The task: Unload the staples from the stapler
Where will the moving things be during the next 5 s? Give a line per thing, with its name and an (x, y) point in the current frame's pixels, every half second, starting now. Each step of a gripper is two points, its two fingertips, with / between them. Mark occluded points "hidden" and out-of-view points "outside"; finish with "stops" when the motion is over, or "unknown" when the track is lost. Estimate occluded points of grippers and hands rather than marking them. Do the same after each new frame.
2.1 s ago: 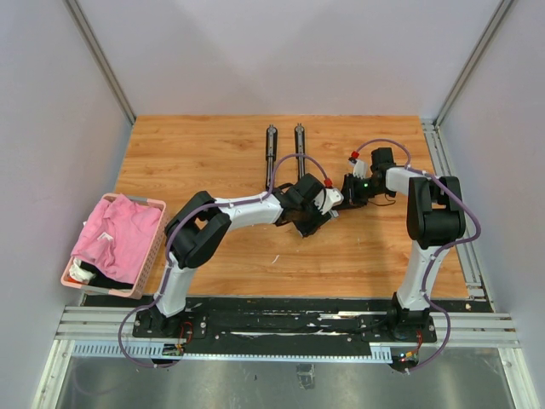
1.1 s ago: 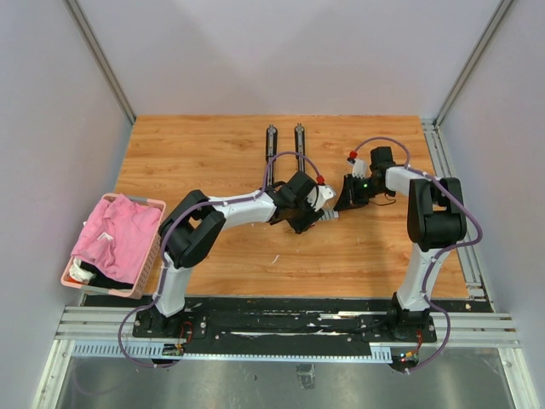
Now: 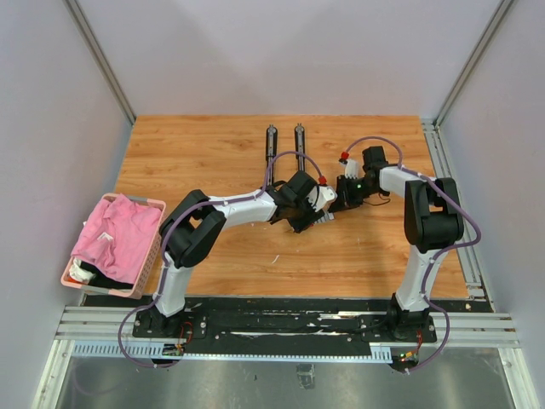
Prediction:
robot's left gripper: (300, 217)/(306, 228) (301, 218)/(307, 228) (291, 215)/(301, 232) (290, 221)/(298, 234) (291, 223)/(296, 232) (292, 223)/(296, 232) (292, 223)/(297, 233) (290, 218)/(298, 233) (286, 216)/(297, 237) (280, 217)/(291, 239) (280, 217)/(292, 238)
robot's right gripper: (329, 211)/(331, 211) (326, 209)/(328, 209) (326, 208)/(329, 208) (326, 211)/(329, 211) (324, 212)/(326, 212) (323, 211)/(325, 211) (321, 211)/(325, 211) (337, 198)/(346, 189) (341, 217)/(336, 192) (326, 224)/(317, 201) (323, 226)/(315, 205)

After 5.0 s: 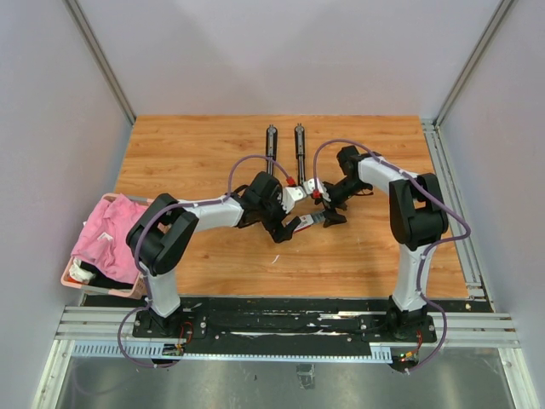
robot's left gripper: (280, 217)/(292, 238) (280, 217)/(292, 237) (280, 217)/(293, 237) (280, 217)/(293, 237) (280, 217)/(293, 236) (282, 216)/(294, 234) (285, 218)/(295, 235) (289, 218)/(297, 234) stops

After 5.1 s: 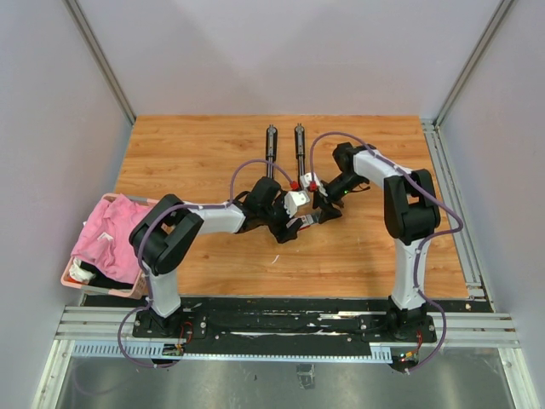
robot's left gripper: (289, 220)/(298, 237) (285, 221)/(293, 238) (285, 222)/(293, 238) (286, 222)/(293, 237) (286, 222)/(294, 237) (287, 221)/(295, 236) (288, 221)/(295, 236) (289, 220)/(296, 235) (281, 212)/(293, 233) (266, 215)/(279, 231) (268, 213)/(281, 228)
robot's right gripper: (319, 222)/(314, 209) (335, 216)/(329, 197) (332, 220)/(326, 202) (330, 221)/(324, 206) (327, 220)/(322, 207) (324, 221)/(319, 210) stops

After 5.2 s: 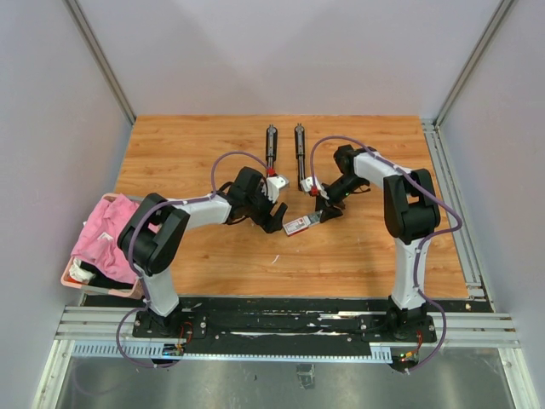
robot's left gripper: (269, 213)/(283, 228) (269, 214)/(283, 229) (270, 214)/(284, 229) (269, 217)/(283, 232) (270, 216)/(284, 230) (272, 221)/(284, 232) (282, 240)/(286, 243) (284, 236)/(287, 239) (285, 233)/(289, 235) stops

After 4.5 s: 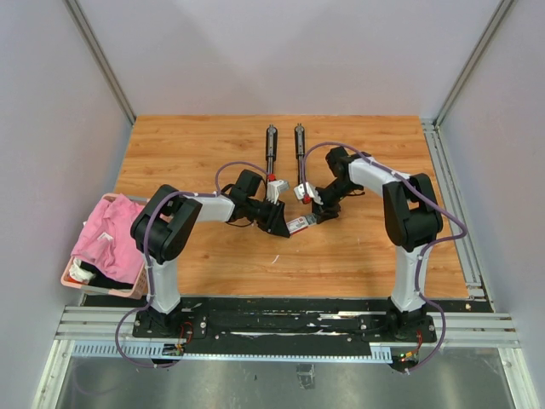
robot's right gripper: (316, 223)/(313, 214) (315, 226)/(310, 215) (321, 216)/(318, 200) (331, 214)/(340, 199) (328, 215)/(341, 202) (318, 218)/(331, 206) (308, 222)/(321, 210) (310, 222)/(323, 209) (313, 225)/(326, 212) stops

